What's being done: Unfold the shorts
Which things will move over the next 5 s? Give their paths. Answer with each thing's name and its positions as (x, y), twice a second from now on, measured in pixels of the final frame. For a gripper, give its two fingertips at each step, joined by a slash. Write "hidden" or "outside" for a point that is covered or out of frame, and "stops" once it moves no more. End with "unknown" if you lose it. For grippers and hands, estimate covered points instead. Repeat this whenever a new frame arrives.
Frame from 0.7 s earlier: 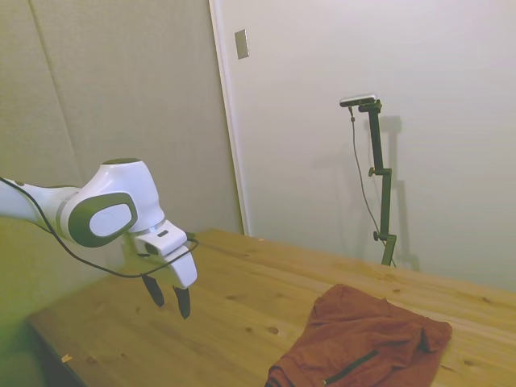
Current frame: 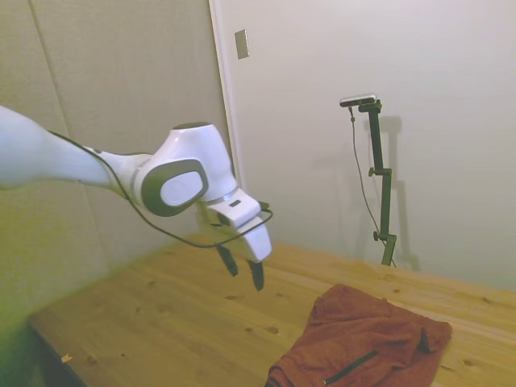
rust-red shorts: (363, 347) (363, 347) (363, 347) (363, 347) (363, 347) (363, 347) (360, 344) (355, 341) (351, 337) (339, 333) (338, 334)
gripper: (257, 287)/(234, 274) (350, 293)/(325, 273) (409, 320)/(383, 293) (424, 343)/(402, 312) (424, 355)/(403, 322) (419, 348)/(407, 327) (414, 339)/(410, 331) (405, 309)/(405, 309) (329, 252)/(329, 252) (273, 251)/(273, 251) (258, 267)/(258, 267)

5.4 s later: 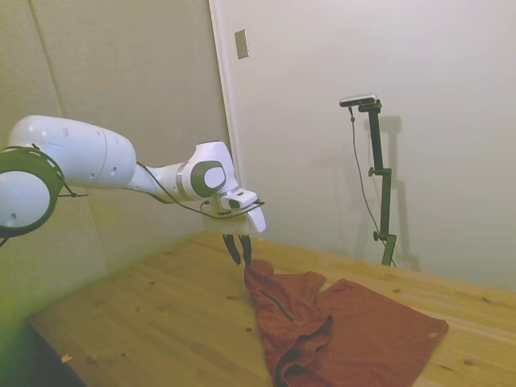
rust-red shorts: (337, 334) (337, 334) (337, 334) (337, 334) (337, 334) (337, 334) (336, 333) (335, 333) (322, 330) (306, 330) (301, 330)
gripper: (248, 263)/(242, 263) (281, 259)/(264, 256) (335, 295)/(303, 291) (344, 314)/(310, 310) (340, 321)/(306, 316) (332, 325)/(304, 319) (324, 324)/(309, 321) (300, 309)/(298, 308) (231, 290)/(231, 290) (190, 314)/(190, 314) (188, 311)/(188, 311)

